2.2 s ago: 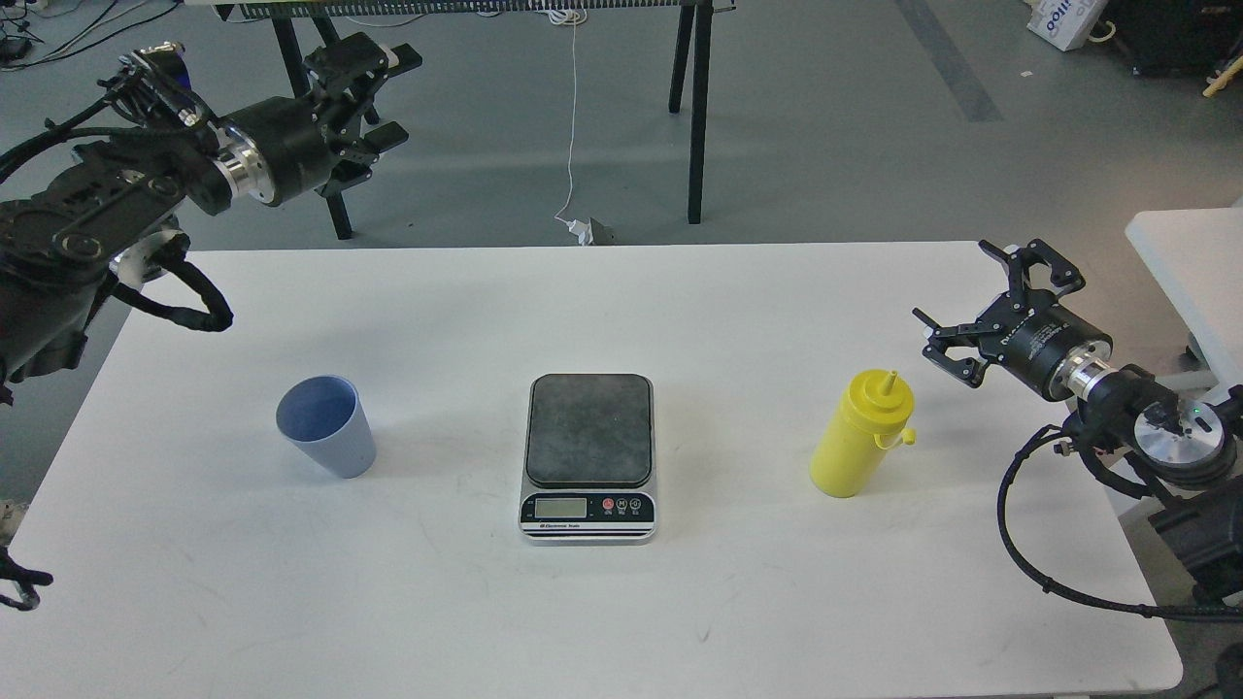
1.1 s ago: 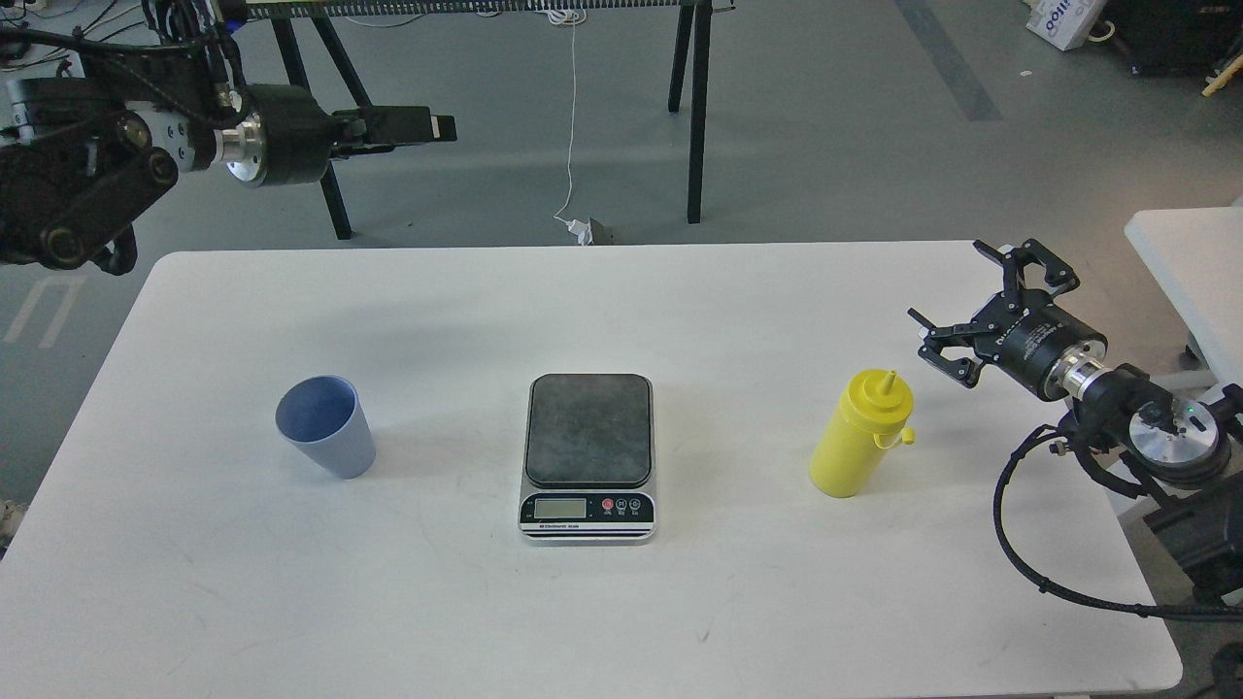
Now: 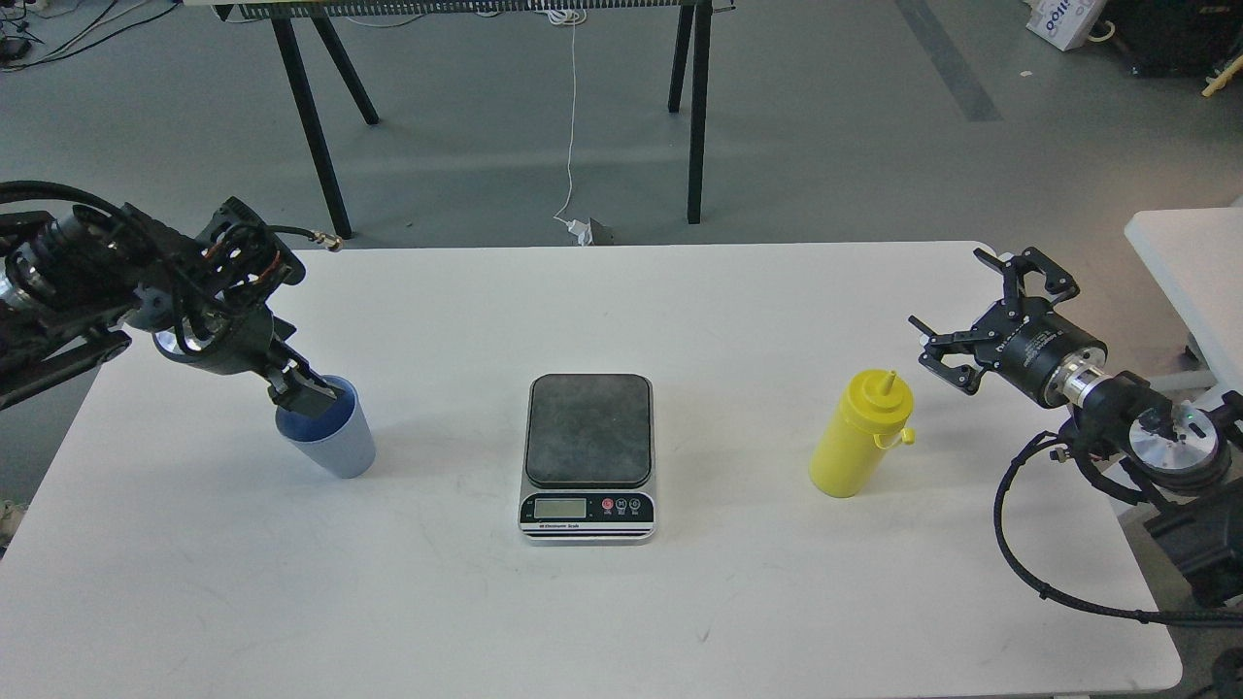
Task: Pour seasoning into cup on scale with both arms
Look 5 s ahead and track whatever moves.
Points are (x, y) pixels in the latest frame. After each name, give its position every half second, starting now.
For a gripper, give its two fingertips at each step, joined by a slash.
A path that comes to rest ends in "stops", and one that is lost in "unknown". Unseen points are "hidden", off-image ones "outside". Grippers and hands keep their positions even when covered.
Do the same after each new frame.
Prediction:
blue plastic cup: (328, 425) (328, 425) (328, 425) (330, 426) (336, 431) (342, 425) (410, 366) (588, 310) (607, 372) (593, 384) (580, 389)
robot's left gripper: (339, 401)/(296, 343) (331, 415)/(289, 362) (348, 412)/(315, 372) (345, 411)/(321, 383) (345, 407)/(337, 398) (335, 407)/(334, 406) (363, 319)/(363, 318) (616, 304)/(616, 304) (601, 354)/(600, 353) (588, 361)/(587, 360) (569, 366)/(564, 361)
robot's right gripper: (981, 253)/(920, 313) (983, 255)/(922, 315) (985, 258)/(924, 318) (985, 262)/(924, 322) (986, 267)/(925, 326) (987, 267)/(926, 327) (985, 268)/(923, 326) (991, 270)/(930, 328) (995, 273)/(933, 331) stops

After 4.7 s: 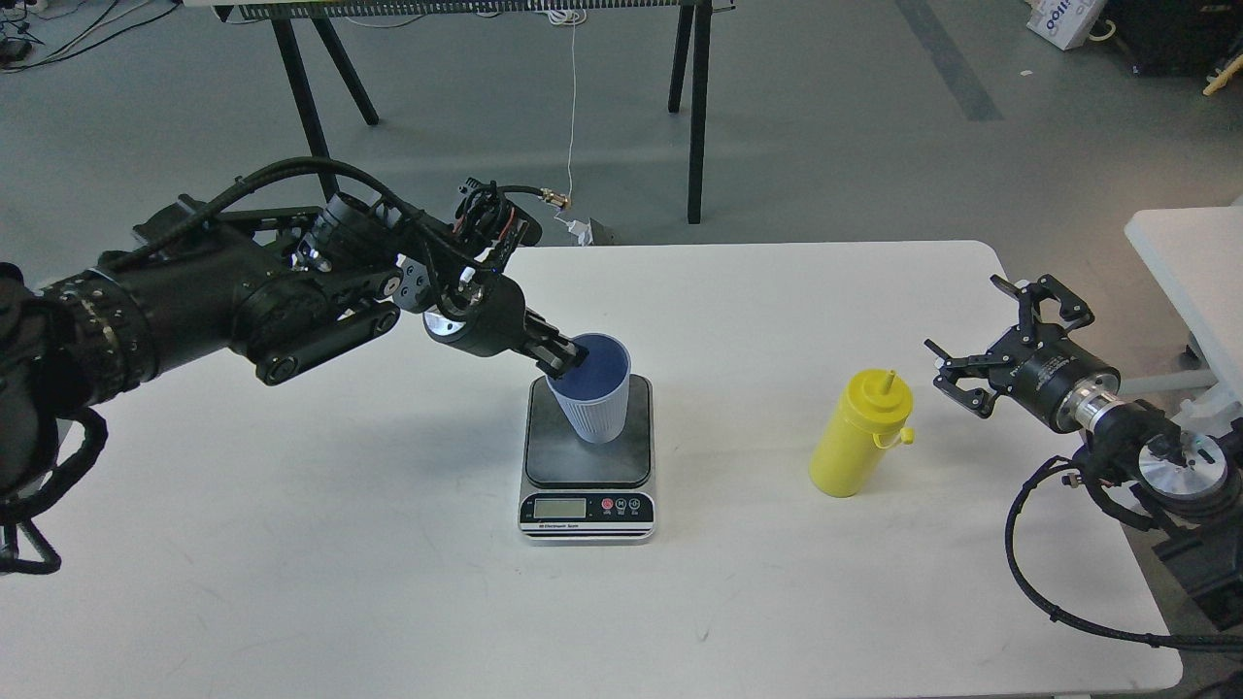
yellow squeeze bottle: (860, 433) (860, 433) (860, 433) (860, 433) (860, 433) (860, 433) (860, 433) (860, 433) (860, 427) (840, 390) (763, 235)
robot's left gripper: (582, 361)/(580, 359) (570, 374)/(559, 364) (571, 335)/(520, 298) (524, 143)/(462, 148) (471, 150)/(414, 168) (466, 170)/(410, 188) (464, 192)/(408, 210) (461, 203)/(405, 220) (459, 218)/(404, 235) stops
robot's right gripper: (998, 279)/(936, 337) (998, 280)/(936, 337) (996, 282)/(935, 339) (1027, 154)/(959, 233) (1127, 388)/(1046, 424) (985, 448)/(920, 486) (930, 428)/(868, 469) (890, 424)/(829, 465) (865, 409)/(809, 447) (819, 378)/(803, 390) (809, 146)/(797, 163)

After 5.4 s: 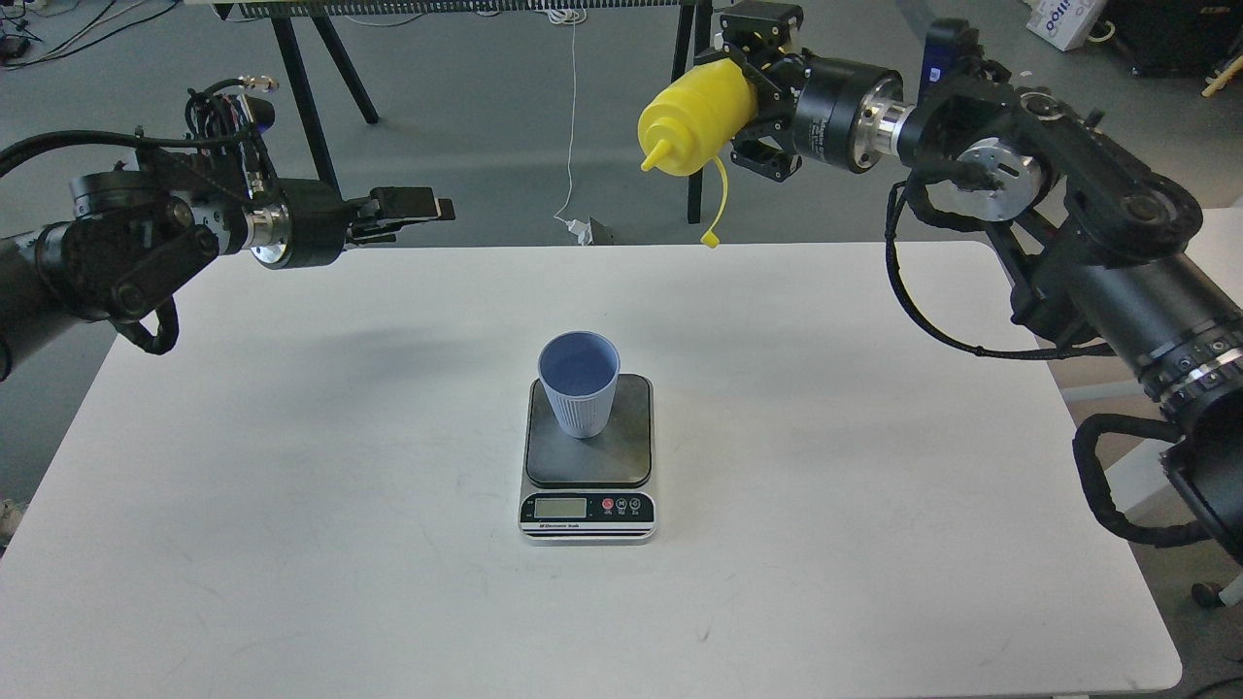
yellow squeeze bottle: (703, 113) (638, 121) (629, 152) (645, 187) (638, 205) (624, 161) (712, 55) (880, 114) (932, 291) (908, 364) (879, 401)
robot's left gripper: (452, 215)/(398, 234) (449, 218)/(395, 238) (443, 231)/(389, 251) (444, 237)/(390, 257) (444, 240)/(390, 260) (445, 242)/(391, 261) (443, 250)/(389, 269) (453, 237)/(401, 260) stops
robot's right gripper: (703, 64)/(704, 84) (586, 88)/(600, 99) (617, 121)/(632, 127) (629, 158)/(642, 165) (620, 181)/(632, 189) (615, 139)/(624, 152) outside (872, 104)/(854, 114) (918, 281)/(902, 286) (886, 375)/(865, 380) (861, 406)/(824, 420)

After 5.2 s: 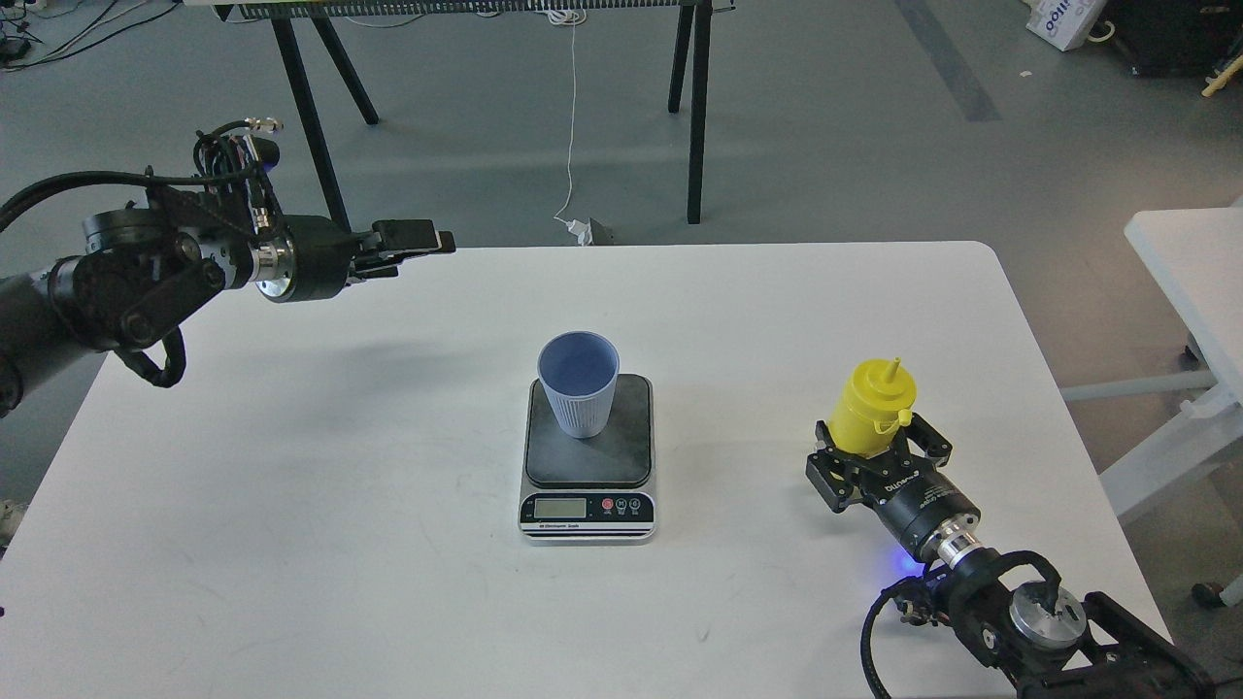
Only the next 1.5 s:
robot's right gripper: (878, 405)/(812, 431) (881, 399)/(815, 429) (910, 431)/(843, 467) (1011, 385)/(932, 429)

